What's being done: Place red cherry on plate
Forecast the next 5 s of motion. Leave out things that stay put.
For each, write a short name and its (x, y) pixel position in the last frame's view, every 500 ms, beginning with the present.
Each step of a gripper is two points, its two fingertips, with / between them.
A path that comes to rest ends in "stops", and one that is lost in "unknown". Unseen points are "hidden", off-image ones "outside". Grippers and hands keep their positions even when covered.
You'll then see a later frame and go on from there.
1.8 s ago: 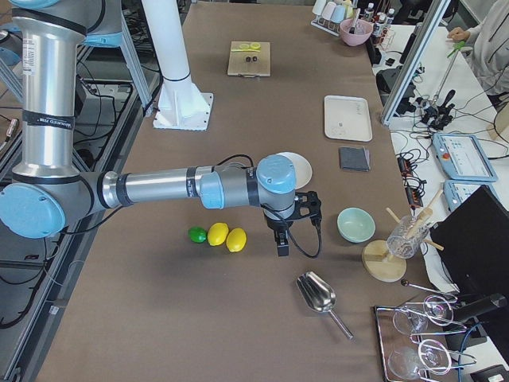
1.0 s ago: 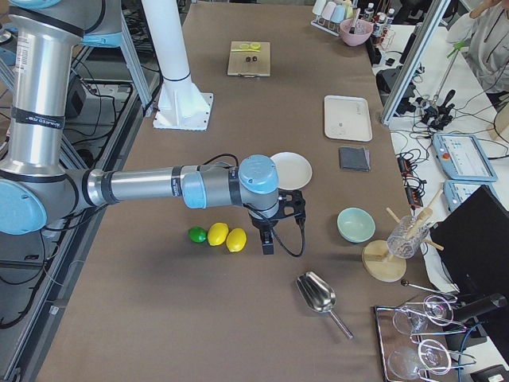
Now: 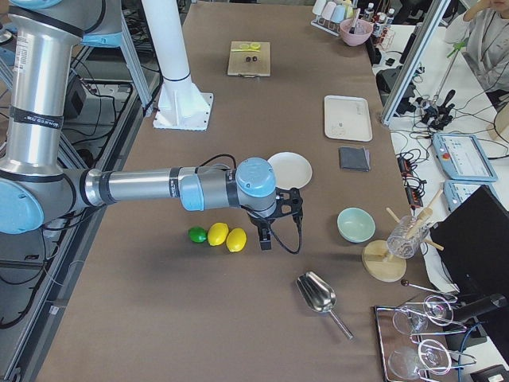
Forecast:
round white plate: (289, 171) (289, 171) (289, 171) (289, 171) (289, 171) (288, 169) (284, 154) (275, 128) (270, 115) (267, 112) (266, 111)
robot's left gripper: outside outside outside outside/(273, 0) outside/(273, 0) outside/(273, 1) (276, 5)/(274, 10) (265, 28)/(266, 33) (257, 45)/(257, 50) (257, 54)/(257, 59) (256, 56)/(256, 60)
robot's right gripper: (264, 215)/(267, 243) (273, 203)/(275, 229) (291, 191)/(293, 213) (294, 184)/(294, 203) (289, 185)/(289, 200) (288, 190)/(288, 193) (289, 165)/(289, 166) (277, 134)/(277, 135) (266, 123)/(266, 124) (262, 121)/(261, 122) (264, 116)/(263, 123)

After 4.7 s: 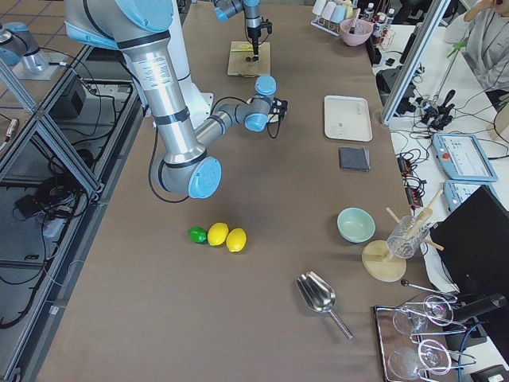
dark red cherry: (254, 59) (254, 59) (254, 59) (256, 63) (265, 79) (270, 93) (269, 102) (269, 107) stops
dark red cherry: (248, 59) (248, 60) (248, 61) (249, 65) (257, 81) (262, 95) (262, 104) (262, 106) stops
robot's left gripper: (257, 55)/(257, 60) (255, 57)/(255, 61) (254, 59)/(254, 61) (256, 62)/(256, 63) (266, 79)/(266, 80) (269, 96)/(269, 97) (268, 101)/(268, 104) (279, 79)/(279, 86) (296, 37)/(292, 45) outside/(290, 6) outside
robot's right gripper: (261, 120)/(261, 121) (268, 113)/(265, 124) (277, 112)/(272, 128) (295, 124)/(289, 142) (292, 169)/(289, 190) (280, 196)/(279, 218) (277, 199)/(277, 222) (280, 200)/(281, 223) (283, 206)/(284, 230) (279, 220)/(281, 245) (276, 233)/(279, 260)

